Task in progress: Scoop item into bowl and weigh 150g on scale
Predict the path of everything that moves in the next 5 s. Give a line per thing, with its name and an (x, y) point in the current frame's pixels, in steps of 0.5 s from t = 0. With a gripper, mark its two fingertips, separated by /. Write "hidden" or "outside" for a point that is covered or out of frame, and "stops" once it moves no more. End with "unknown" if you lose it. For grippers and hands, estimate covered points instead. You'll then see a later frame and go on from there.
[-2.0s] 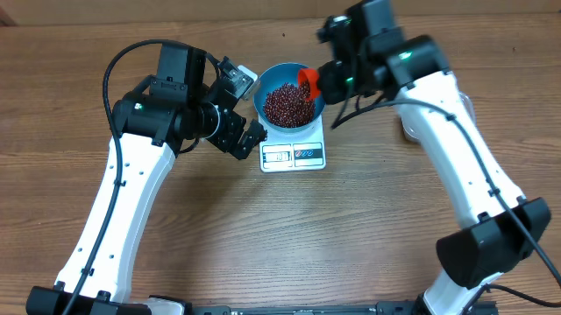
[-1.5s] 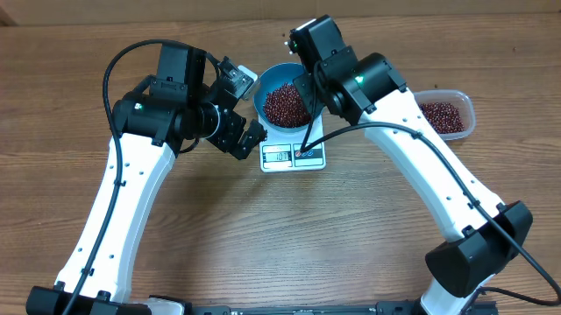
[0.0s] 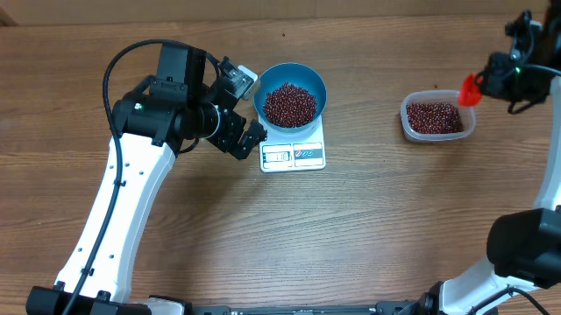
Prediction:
red measuring scoop: (474, 89) (462, 106) (453, 116) (448, 116) (442, 117) (440, 116) (438, 115) (438, 110) (440, 97) (422, 89) (375, 85)
robot's right gripper: (484, 92)/(484, 92) (466, 117)/(466, 117) (464, 115)/(464, 115) (456, 119)/(456, 119) (439, 121)/(439, 121) (432, 120)/(432, 120) (443, 118)/(443, 118) (469, 118)/(469, 118) (471, 107)/(471, 107) (448, 98)/(448, 98) (402, 89)/(402, 89)

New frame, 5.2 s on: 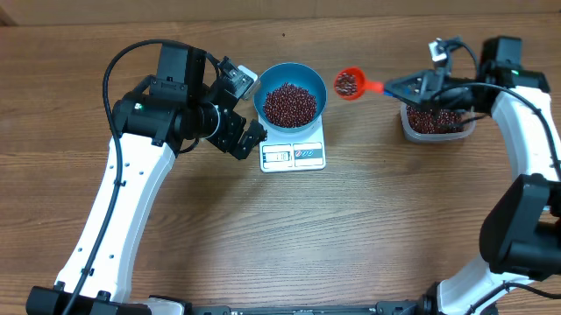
red measuring scoop: (358, 84) (316, 83) (308, 79) (303, 76) (304, 74) stops
robot's right gripper: (383, 88)/(383, 88) (340, 84)/(340, 84) (318, 79)/(318, 79) stops

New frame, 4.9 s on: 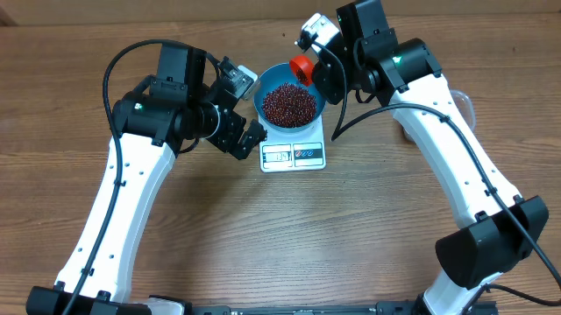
red measuring scoop: (305, 71) (303, 65) (303, 65) (340, 66) (400, 68) (461, 70) (448, 97) (437, 114) (431, 114) (434, 116) (433, 107)
robot's right gripper: (319, 76)/(319, 76) (317, 71)/(317, 70) (317, 71)/(317, 71) (317, 70)/(317, 70) (354, 63)/(354, 63) (474, 75)/(474, 75) (461, 101)/(461, 101) (447, 111)/(447, 111) (438, 112)/(438, 112) (451, 114)/(451, 114) (462, 110)/(462, 110)

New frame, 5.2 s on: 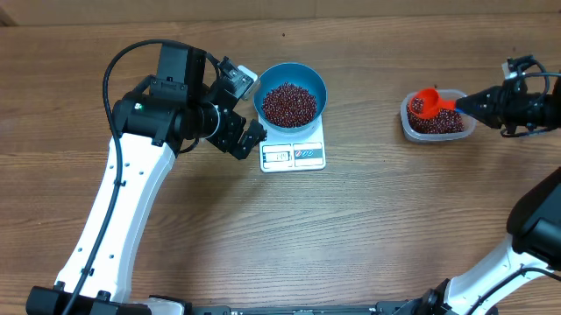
red measuring scoop: (432, 104) (373, 85) (330, 86) (314, 79) (313, 69) (312, 69) (311, 69) (309, 69) (306, 73) (303, 77) hidden
robot's right gripper: (456, 106)/(456, 106) (403, 83)/(403, 83) (349, 84)/(349, 84) (324, 82)/(324, 82) (325, 78)/(325, 78) (322, 79)/(322, 79) (322, 79)/(322, 79) (319, 79)/(319, 79) (316, 82)/(316, 82) (312, 90)/(312, 90) (310, 90)/(310, 90)

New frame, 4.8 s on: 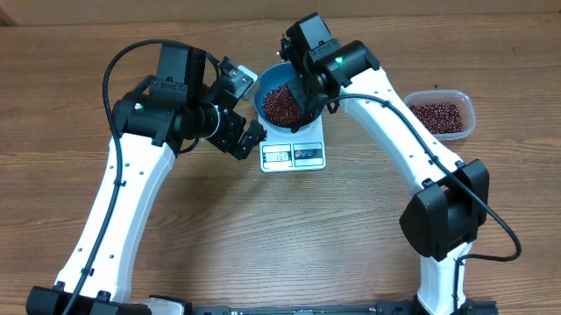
robot's right gripper: (310, 92)/(310, 92) (308, 86)/(308, 86) (308, 91)/(308, 91) (313, 88)/(313, 88) (317, 84)/(317, 84) (317, 81)/(317, 81) (319, 77)/(319, 77) (323, 81)/(323, 81) (315, 86)/(315, 86) (311, 88)/(311, 88) (319, 85)/(319, 85)

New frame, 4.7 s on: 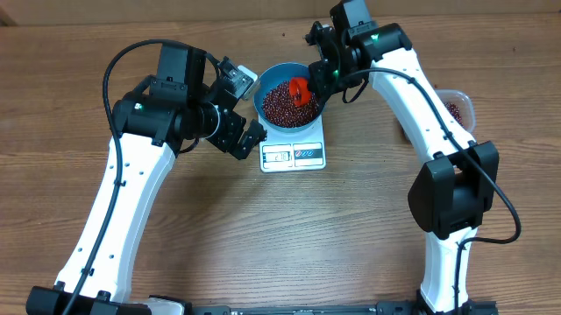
red measuring scoop: (303, 90) (306, 81) (308, 78) (309, 78) (307, 78) (306, 79) (313, 74) (320, 69) (315, 73) (309, 74) (308, 74)
robot's right gripper: (315, 88)/(315, 88) (319, 79)/(319, 79) (321, 78)/(321, 78) (321, 78)/(321, 78) (319, 78)/(319, 78) (318, 78)/(318, 78) (335, 70)/(335, 70) (335, 69)/(335, 69) (326, 74)/(326, 74) (321, 78)/(321, 78) (318, 79)/(318, 79)

